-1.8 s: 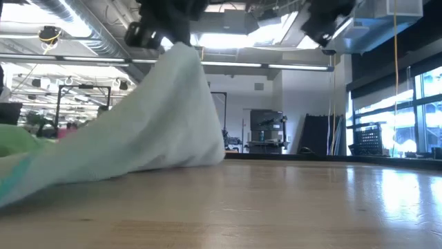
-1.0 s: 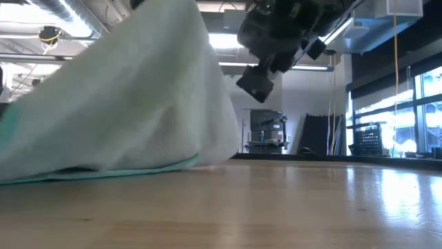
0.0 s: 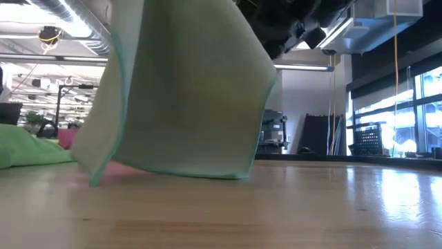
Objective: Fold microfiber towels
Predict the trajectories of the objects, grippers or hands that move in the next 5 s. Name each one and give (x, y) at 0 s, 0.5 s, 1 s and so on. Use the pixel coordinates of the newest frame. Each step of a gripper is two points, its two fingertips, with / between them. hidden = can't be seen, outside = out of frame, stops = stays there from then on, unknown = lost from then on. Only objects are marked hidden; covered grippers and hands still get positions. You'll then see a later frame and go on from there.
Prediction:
pale green microfiber towel: (176, 90) (165, 81) (153, 71) (147, 66) (149, 68) (147, 69) (130, 69) (123, 73) (180, 118) (197, 107) (238, 86)
robot's right gripper: (232, 38)/(219, 65) outside outside outside outside outside outside/(155, 2) outside outside outside outside

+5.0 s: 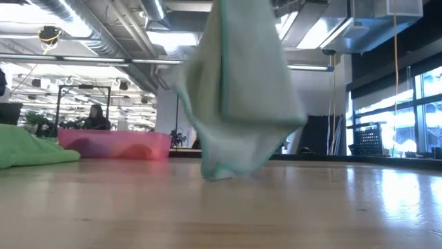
pale green microfiber towel: (238, 86) (281, 61) (273, 66) (256, 75) (249, 69) (244, 68) (235, 65) (231, 66) (241, 71) (256, 76) (246, 70)
robot's left gripper: outside outside outside outside outside (225, 10)/(232, 11) (215, 1)/(222, 4) outside outside outside outside

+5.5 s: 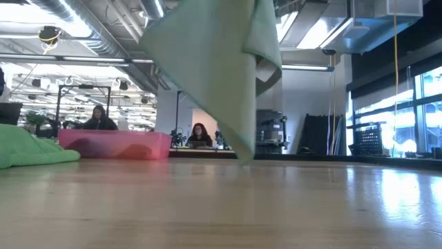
pale green microfiber towel: (221, 59) (218, 59) (196, 56) (192, 55) (189, 62) (192, 67) (196, 72) (194, 76) (195, 75) (194, 70) (192, 69)
robot's right gripper: outside outside outside outside outside outside outside/(231, 3) outside outside (202, 9)/(213, 15) (211, 11)/(221, 17)

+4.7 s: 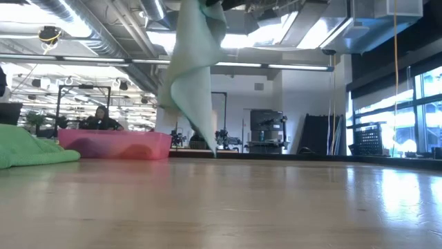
pale green microfiber towel: (193, 68) (191, 69) (190, 69) (188, 65) (186, 57) (182, 42) (180, 36) (178, 33) (177, 32) (179, 28) (183, 25)
robot's right gripper: (208, 7)/(218, 13) (212, 13)/(223, 19) (228, 11)/(232, 14) outside/(215, 3) outside outside outside outside outside outside outside

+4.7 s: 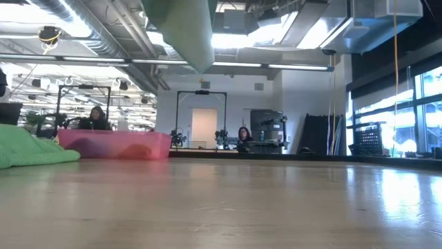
pale green microfiber towel: (181, 26) (184, 24) (187, 23) (190, 21) (189, 21) (189, 22) (188, 22) (174, 25) (175, 24) (168, 26) (174, 29)

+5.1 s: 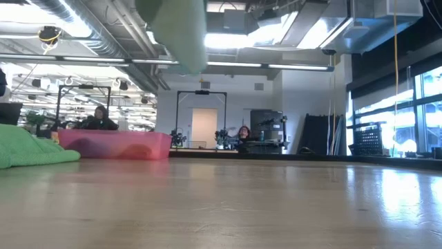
pale green microfiber towel: (175, 29) (185, 36) (195, 42) (198, 43) (197, 39) (230, 38) (230, 31) (250, 36) (242, 33) (238, 33) (234, 34)
robot's left gripper: outside outside outside outside outside outside (197, 10)/(197, 10) (186, 19)/(186, 19) outside (203, 22)/(205, 14) (211, 13)/(211, 13)

